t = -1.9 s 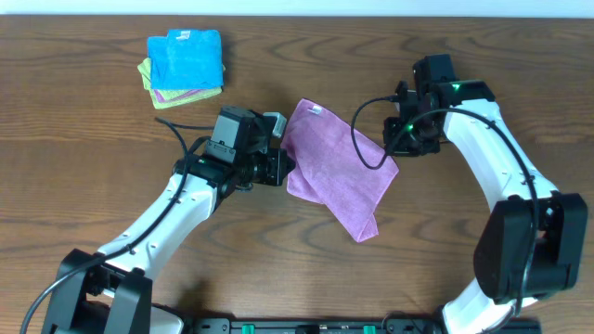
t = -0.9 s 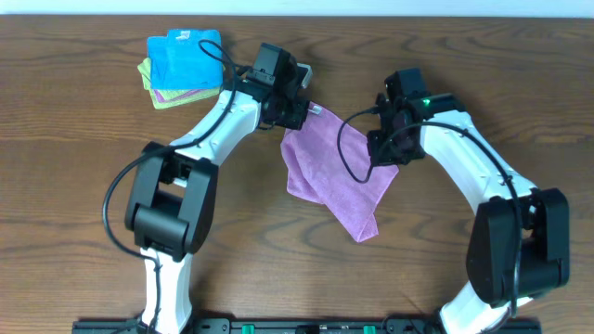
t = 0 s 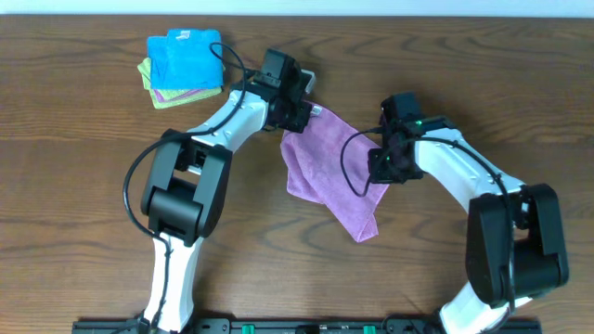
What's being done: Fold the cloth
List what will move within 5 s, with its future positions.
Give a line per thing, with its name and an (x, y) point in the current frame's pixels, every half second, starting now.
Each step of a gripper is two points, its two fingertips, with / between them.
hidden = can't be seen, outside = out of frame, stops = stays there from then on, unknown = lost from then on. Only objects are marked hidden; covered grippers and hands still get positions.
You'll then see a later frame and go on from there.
purple cloth: (338, 166) (339, 168) (339, 169) (342, 170) (346, 168) (349, 165) (348, 158) (349, 155) stops
robot's left gripper: (311, 122)/(311, 122) (320, 128)/(321, 129) (319, 131)/(319, 131) (310, 141)/(311, 141) (309, 145)/(309, 146) (313, 134)/(314, 135) (294, 114)/(295, 114) (297, 109)/(298, 109) (310, 117)/(311, 117) (308, 121)/(309, 121) (304, 110)/(305, 110)
robot's right gripper: (380, 177)/(380, 177) (380, 179)/(380, 179) (380, 176)/(380, 176) (388, 161)/(388, 161) (399, 150)/(399, 150) (392, 137)/(392, 137) (388, 119)/(388, 119) (387, 108)/(387, 108) (389, 107)/(389, 107) (396, 120)/(396, 120) (396, 112)/(396, 112)

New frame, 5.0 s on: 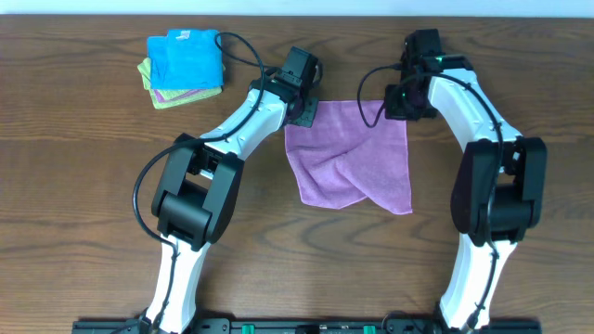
purple cloth: (350, 153) (350, 153) (350, 153) (350, 153) (349, 148) (347, 140) (348, 136) (353, 134) stops
robot's left gripper: (304, 110)/(305, 110) (300, 114)/(301, 115) (298, 114)/(298, 114) (299, 113)/(299, 113) (302, 109)/(303, 109) (297, 96)/(298, 96) (302, 83)/(303, 83) (320, 99)/(321, 100) (315, 93)/(316, 93) (276, 89)/(287, 92) (265, 114)/(283, 121)
robot's right gripper: (396, 112)/(396, 112) (390, 112)/(390, 112) (389, 121)/(389, 121) (388, 121)/(388, 121) (386, 120)/(386, 120) (384, 106)/(384, 106) (387, 100)/(387, 100) (397, 104)/(397, 104) (394, 108)/(424, 110) (414, 84)/(463, 89) (439, 142)/(498, 151)

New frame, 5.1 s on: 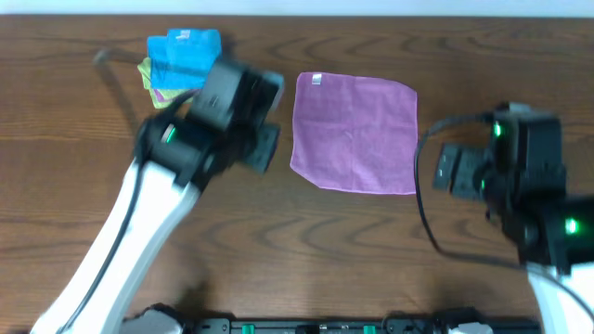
robot's left gripper: (254, 129)/(275, 137) (253, 165)/(291, 181) (272, 153)/(306, 168) (269, 155)/(301, 163) (280, 156)/(309, 162) (287, 156)/(314, 162) (291, 157)/(317, 163) (298, 160)/(321, 166) (300, 164)/(322, 169) stops
robot's right gripper: (441, 160)/(500, 171) (414, 201)/(463, 215) (400, 191)/(445, 204) (401, 189)/(446, 201) (401, 191)/(447, 202) (401, 193)/(447, 204) (407, 184)/(454, 196) (407, 173)/(453, 185) (416, 167)/(451, 184) (397, 169)/(424, 185) (399, 166)/(427, 179)

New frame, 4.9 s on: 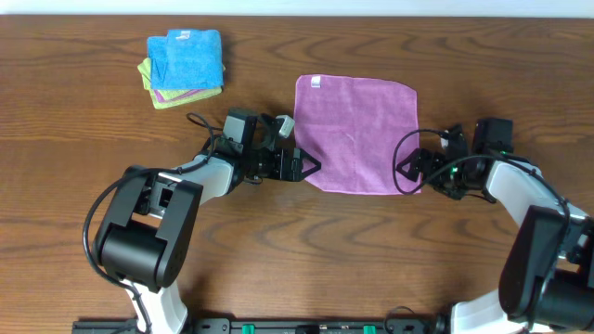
purple cloth: (356, 135) (356, 135) (356, 135) (356, 137) (356, 139) (358, 140) (360, 141) (362, 142) (362, 133) (361, 126) (360, 119)
robot's left gripper: (300, 165)/(322, 168) (300, 165)/(322, 167) (300, 165)/(322, 167) (302, 168)/(314, 168) (308, 168)/(308, 168) (303, 165)/(304, 165) (319, 160)/(319, 160) (322, 164)/(322, 164) (311, 148)/(312, 148) (308, 125)/(308, 125) (304, 111)/(304, 111)
robot's right gripper: (399, 167)/(427, 180) (399, 158)/(422, 171) (403, 164)/(423, 177) (404, 180)/(409, 184) (404, 189)/(404, 189) (412, 188)/(412, 188) (422, 172)/(422, 172) (421, 161)/(421, 161) (423, 145)/(423, 145) (420, 143)/(420, 143) (416, 119)/(416, 119)

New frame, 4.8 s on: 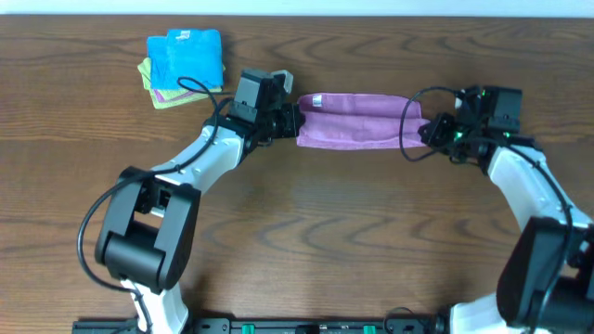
robot's left gripper: (306, 117)/(306, 117) (300, 105)/(301, 105) (303, 94)/(304, 94) (304, 101)/(305, 101) (305, 108)/(306, 108) (293, 101)/(322, 100) (313, 85)/(324, 85) (331, 125)/(332, 125) (348, 103)/(348, 103) (341, 97)/(341, 98) (337, 112)/(337, 112)
robot's right gripper: (421, 127)/(421, 127) (410, 117)/(410, 117) (414, 114)/(414, 114) (414, 120)/(414, 120) (415, 122)/(415, 122) (412, 116)/(433, 128) (425, 102)/(441, 112) (470, 126)/(470, 126) (480, 152)/(480, 152) (462, 149)/(462, 149) (446, 148)/(446, 148)

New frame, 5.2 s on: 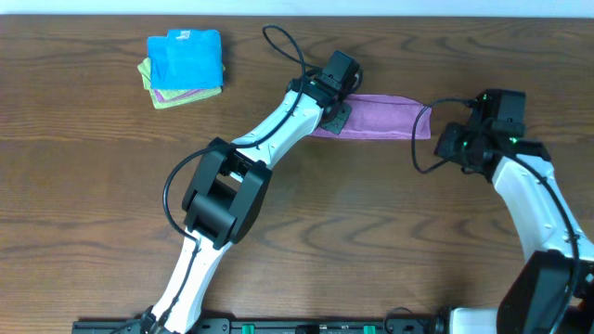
robot's left gripper: (334, 116)/(335, 116) (329, 124)/(329, 124) (325, 125)/(326, 126) (329, 119)/(329, 119) (330, 112)/(331, 113) (330, 115)/(330, 115) stops
robot's right gripper: (447, 142)/(447, 142) (453, 127)/(453, 127) (463, 125)/(463, 125) (462, 131)/(462, 131) (461, 131)/(461, 131) (441, 129)/(448, 132) (445, 93)/(463, 110) (428, 105)/(438, 124) (425, 113)/(435, 133) (403, 112)/(413, 127) (405, 126)/(405, 126)

